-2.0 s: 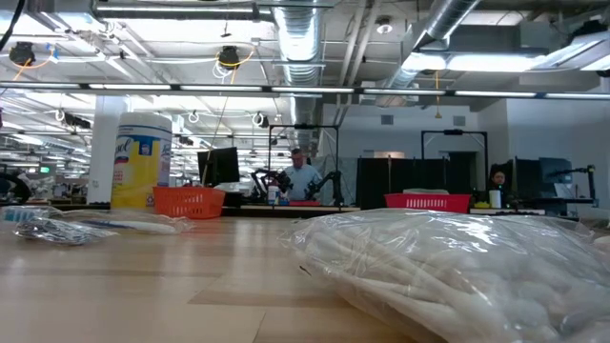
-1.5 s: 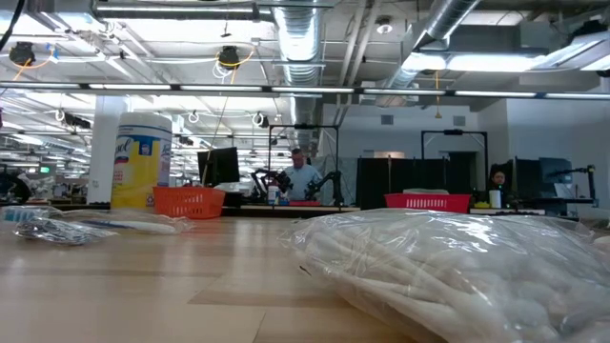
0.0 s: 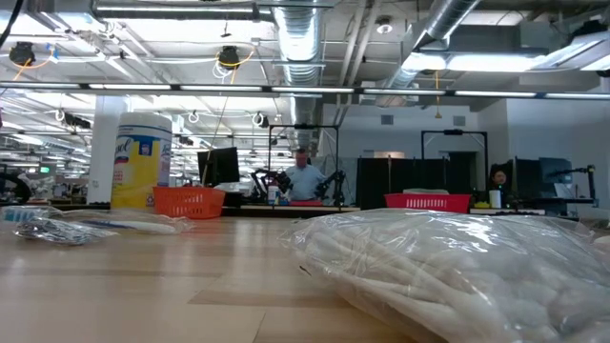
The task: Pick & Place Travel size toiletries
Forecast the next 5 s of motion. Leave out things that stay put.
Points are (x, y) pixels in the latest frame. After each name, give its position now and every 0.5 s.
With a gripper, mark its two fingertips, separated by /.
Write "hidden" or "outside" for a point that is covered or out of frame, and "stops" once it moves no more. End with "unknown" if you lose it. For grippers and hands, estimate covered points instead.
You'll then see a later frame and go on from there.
robot's left gripper: outside outside outside outside outside outside (297, 6)/outside (298, 151)/(310, 120) (344, 172)/(358, 145) (312, 199)/(329, 179) (325, 233)/(343, 213)
robot's right gripper: outside (572, 51)/(554, 51) (512, 49)/(499, 43) (487, 55)/(479, 56) outside outside outside/(402, 1) outside/(405, 13) outside/(408, 20) (404, 1)/(409, 25) (405, 5)/(411, 28)

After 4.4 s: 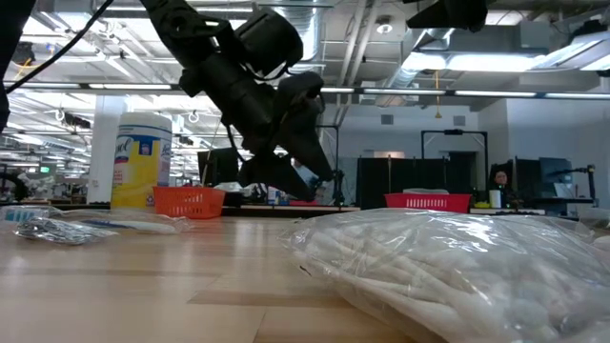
small clear bag of cotton swabs: hidden hidden hidden (346, 172) (326, 53) (323, 25) (321, 10) stops
robot's left gripper: (313, 199)/(329, 180) (317, 230)/(335, 211) (332, 232)/(344, 220) (351, 158)/(351, 158) (309, 42)/(309, 42) (297, 11)/(297, 11) (303, 1)/(303, 1) stops
robot's right gripper: (404, 1)/(409, 24) (404, 3)/(410, 27) (405, 8)/(411, 30) (406, 9)/(412, 31) outside/(408, 20) outside/(380, 19) outside/(372, 23) outside/(366, 11) (337, 2)/(343, 31) outside/(359, 0) outside/(357, 9)

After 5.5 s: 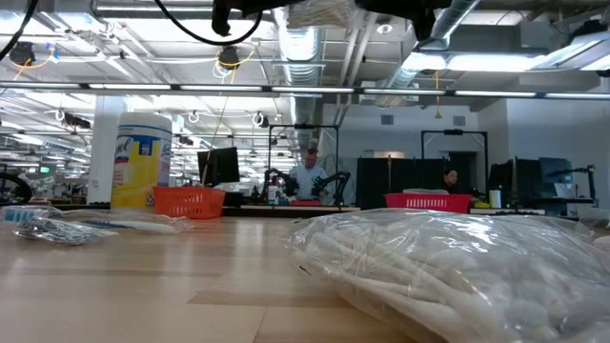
small clear bag of cotton swabs: (321, 5) (330, 18) (346, 26) (381, 54) (406, 88) (420, 133) (439, 172) (446, 182) (445, 187) (446, 195) (442, 194)
robot's left gripper: outside outside (289, 15)/outside (286, 20)/outside stops
robot's right gripper: (356, 1)/(357, 5) (364, 24)/(364, 25) (376, 30)/(376, 30) (419, 49)/(419, 49) (431, 85)/(431, 85) (438, 120)/(438, 120) (445, 158)/(445, 158) (455, 166)/(455, 166) (448, 167)/(448, 167) (450, 182)/(450, 182) (437, 179)/(437, 176)

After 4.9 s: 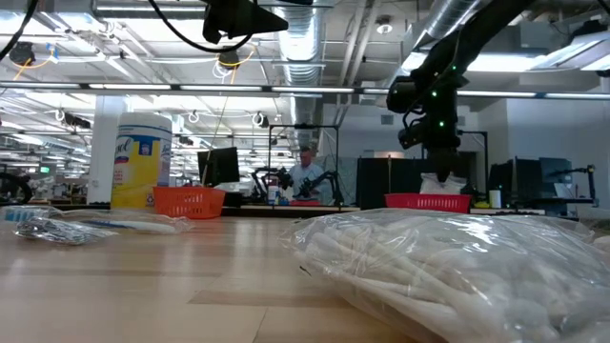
robot's right gripper: (439, 178)/(439, 176) (419, 166)/(420, 163) (416, 169)/(418, 167) (404, 174)/(406, 172) (407, 196)/(410, 194) (416, 197)/(419, 194) (404, 196)/(407, 194) (406, 196)/(410, 194) (409, 210)/(411, 208) (422, 201)/(423, 201) (407, 137)/(407, 137)

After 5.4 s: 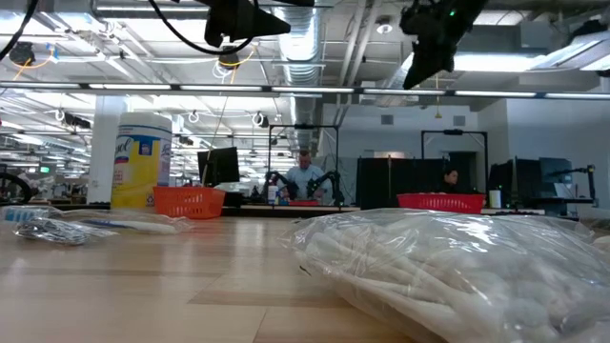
robot's left gripper: (291, 27)/(313, 1) (291, 27)/(313, 1) (284, 72)/(306, 54) (311, 136)/(312, 136) (315, 177)/(315, 177) (314, 177)/(314, 177) (306, 176)/(306, 176) (305, 220)/(305, 220) (295, 224)/(295, 224) (314, 196)/(314, 196) (297, 166)/(297, 166)
robot's right gripper: (405, 87)/(405, 87) (398, 49)/(398, 50) outside outside outside (398, 6)/(398, 6) (398, 7)/(398, 8) (398, 7)/(398, 8) (403, 34)/(403, 35) (401, 93)/(400, 93) (338, 158)/(338, 159)

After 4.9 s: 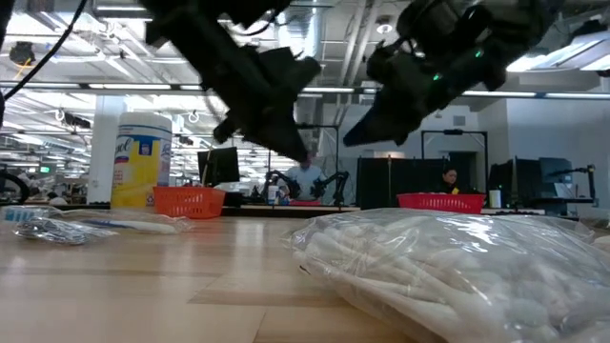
robot's left gripper: (304, 160)/(304, 160) (295, 173)/(297, 171) (295, 175)/(295, 175) (287, 187)/(293, 183) (285, 189)/(295, 181) (300, 210)/(310, 203) (306, 209)/(317, 202) (294, 190)/(304, 184) (287, 207)/(307, 199) (290, 212)/(311, 203) (296, 222)/(317, 213)
robot's right gripper: (342, 142)/(342, 142) (334, 197)/(334, 197) (318, 209)/(318, 209) (319, 219)/(319, 219) (322, 221)/(322, 221) (326, 223)/(326, 223) (325, 240)/(325, 240) stops

